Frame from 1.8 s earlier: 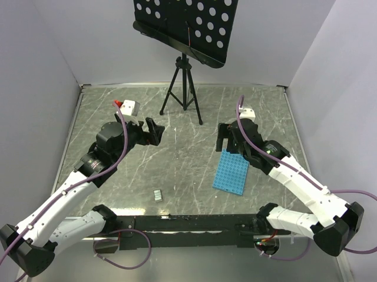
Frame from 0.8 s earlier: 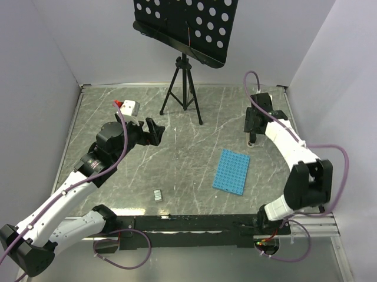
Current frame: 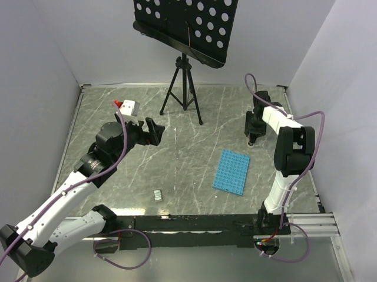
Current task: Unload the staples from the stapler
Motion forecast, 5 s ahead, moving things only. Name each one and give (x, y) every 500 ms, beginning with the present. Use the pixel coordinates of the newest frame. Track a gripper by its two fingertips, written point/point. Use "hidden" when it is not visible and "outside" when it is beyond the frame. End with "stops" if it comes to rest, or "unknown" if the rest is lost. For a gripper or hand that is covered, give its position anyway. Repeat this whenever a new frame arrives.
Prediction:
large beige and black stapler: (253, 132) (254, 131) (241, 136) (215, 144) (202, 149) (196, 153) (193, 155) (190, 157) (187, 160) (186, 160) (185, 157)
robot's left gripper: (144, 122)/(164, 126) (144, 123)/(164, 127) (148, 125)/(168, 128) (182, 141)/(192, 141) (197, 156)/(203, 157) (189, 158)/(195, 159) (194, 161)/(195, 161) (190, 166)/(190, 166) (187, 166)/(187, 166) stops
robot's right gripper: (248, 136)/(257, 137) (252, 137)/(257, 138) (241, 142)/(247, 143) (211, 157)/(216, 157) (201, 159)/(206, 159) (198, 163)/(202, 162) (196, 163)/(201, 163) (194, 166)/(204, 164) (193, 171)/(198, 171) (191, 173)/(198, 172) (195, 171)/(198, 170)

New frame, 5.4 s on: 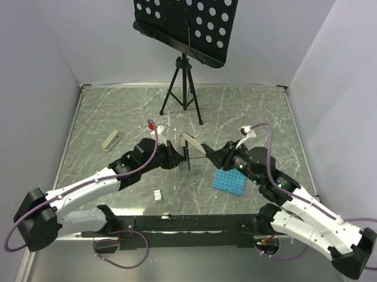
large beige and black stapler: (189, 149) (190, 152) (189, 149) (193, 148) (193, 146) (191, 146) (198, 148) (195, 143) (197, 146) (196, 144) (195, 142)
robot's left gripper: (184, 158)/(184, 159) (176, 171)/(176, 171) (174, 165)/(174, 165) (169, 163)/(169, 163) (171, 164)/(172, 164) (180, 167)/(180, 167) (187, 167)/(188, 167) (192, 166)/(192, 166) (193, 170)/(193, 170) (194, 165)/(194, 165) (195, 164)/(195, 164)
robot's right gripper: (208, 152)/(212, 152) (208, 132)/(212, 132) (205, 127)/(208, 125) (201, 130)/(202, 127) (200, 126)/(202, 124) (188, 138)/(192, 134) (195, 146)/(198, 145) (189, 132)/(194, 131) (190, 139)/(199, 137) (196, 144)/(204, 142) (194, 146)/(197, 145)

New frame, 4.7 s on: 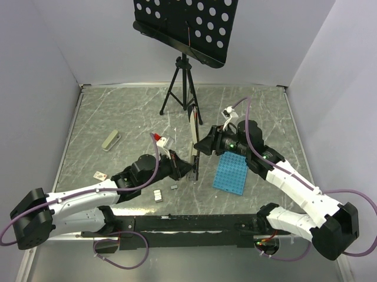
large beige and black stapler: (195, 143) (194, 142) (202, 145) (206, 150) stops
robot's left gripper: (194, 165)/(194, 165) (193, 162)/(195, 163) (181, 151)/(194, 156) (144, 151)/(164, 153) (138, 151)/(158, 154) (138, 152)/(160, 155) (118, 146)/(139, 140) (109, 144)/(115, 127) (111, 139)/(110, 121) (112, 146)/(110, 130) (115, 146)/(113, 137)
robot's right gripper: (194, 146)/(202, 144) (195, 145)/(196, 145) (202, 148)/(205, 148) (205, 147)/(208, 148) (204, 150)/(210, 151) (201, 150)/(214, 150) (204, 164)/(219, 160) (199, 171)/(212, 165) (196, 173)/(207, 166) stops

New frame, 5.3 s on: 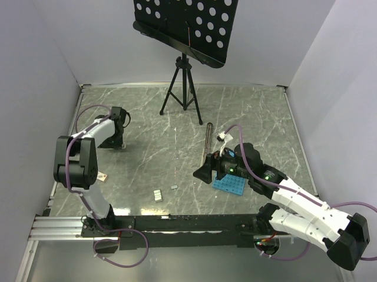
small pale green and white stapler: (116, 142) (146, 141) (171, 145) (173, 149) (172, 147) (170, 146) (170, 148) (174, 149) (179, 149) (182, 147) (183, 147)
robot's left gripper: (116, 148)/(116, 143) (138, 145)/(142, 141) (168, 149)/(170, 149) (169, 152)/(171, 152) (169, 150)/(172, 150) (170, 152)/(172, 152) (171, 155)/(173, 155) (170, 155)/(173, 155) (169, 161)/(173, 161) (167, 149)/(171, 151) (168, 149)/(171, 154)
robot's right gripper: (193, 174)/(205, 166) (189, 172)/(199, 164) (180, 166)/(186, 159) (174, 164)/(182, 158) (171, 160)/(179, 157) (176, 157)/(178, 156) (176, 159)/(181, 156) (178, 154)/(178, 154) (191, 159)/(191, 158) (194, 153)/(195, 152) (199, 152)/(200, 151)

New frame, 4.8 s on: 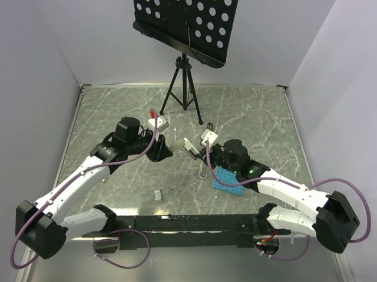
small pale green and white stapler: (183, 147) (183, 146) (179, 146) (177, 148) (175, 150) (175, 155) (172, 160) (173, 158) (179, 153) (180, 151) (179, 155)
robot's left gripper: (168, 149)/(171, 153) (167, 149)/(169, 154) (165, 152)/(167, 157) (161, 153)/(163, 159) (160, 152)/(162, 157) (159, 154)/(161, 159) (160, 152)/(164, 159) (161, 145)/(167, 154) (166, 139)/(175, 149) (168, 141)/(177, 151) (173, 144)/(180, 151)
robot's right gripper: (197, 154)/(198, 154) (200, 149)/(200, 148) (198, 149)/(198, 147) (192, 151)/(193, 150) (191, 152)/(191, 151) (188, 159)/(189, 158) (182, 164)/(183, 163) (186, 160)/(187, 160) (196, 150)/(196, 149) stops

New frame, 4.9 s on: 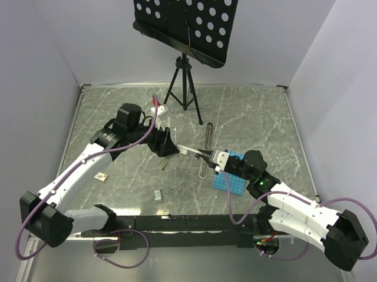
small pale green and white stapler: (180, 155) (178, 156) (178, 158) (177, 159) (177, 159) (177, 159) (177, 159) (175, 157) (172, 150) (164, 145) (163, 139)
robot's left gripper: (172, 142)/(179, 151) (172, 146)/(178, 152) (170, 148)/(175, 151) (173, 152)/(177, 154) (174, 154)/(177, 156) (174, 154)/(177, 155) (174, 156)/(177, 157) (174, 156)/(176, 157) (169, 144)/(172, 146) (159, 144)/(164, 146) (160, 138)/(165, 139)
robot's right gripper: (197, 152)/(197, 150) (196, 153)/(196, 151) (195, 154)/(195, 152) (193, 155)/(194, 154) (193, 155)/(194, 154) (193, 155)/(193, 154) (193, 155)/(193, 154) (192, 156)/(192, 154) (191, 157)/(198, 142) (196, 151)/(206, 137) (193, 158)/(200, 142)

